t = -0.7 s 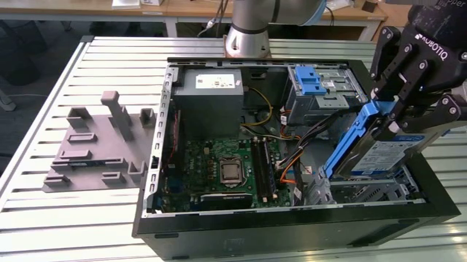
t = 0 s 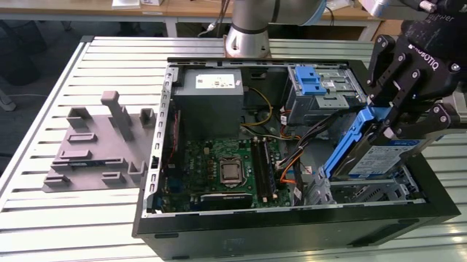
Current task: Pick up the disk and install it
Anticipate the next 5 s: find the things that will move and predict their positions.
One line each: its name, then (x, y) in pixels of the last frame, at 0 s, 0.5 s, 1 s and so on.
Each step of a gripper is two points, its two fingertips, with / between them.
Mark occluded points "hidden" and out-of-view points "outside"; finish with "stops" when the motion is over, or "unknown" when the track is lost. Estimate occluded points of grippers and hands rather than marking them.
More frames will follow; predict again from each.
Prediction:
hard disk in blue caddy: (381, 148) (378, 149) (376, 150) (374, 151) (371, 152) (369, 154) (367, 155) (363, 164) (357, 174) (352, 183) (352, 183)
gripper: (367, 124)/(376, 141) (365, 127)/(373, 144) (363, 130)/(371, 146) (362, 132)/(370, 148) (360, 134)/(368, 151) (358, 137)/(365, 153) (356, 139)/(364, 156) (354, 139)/(363, 160) (353, 144)/(360, 160) (354, 152)/(355, 155) (353, 155)/(353, 156)

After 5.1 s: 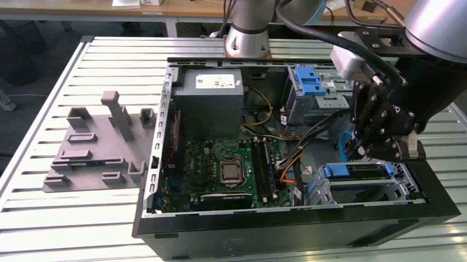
gripper: (353, 156)/(353, 156) (352, 157)/(352, 157) (353, 157)/(353, 157) (362, 157)/(362, 157) (370, 156)/(370, 156) (377, 154)/(377, 155) (380, 151)/(380, 152) (383, 149)/(383, 149) (384, 145)/(384, 146) (382, 140)/(383, 140) (381, 136)/(382, 137)

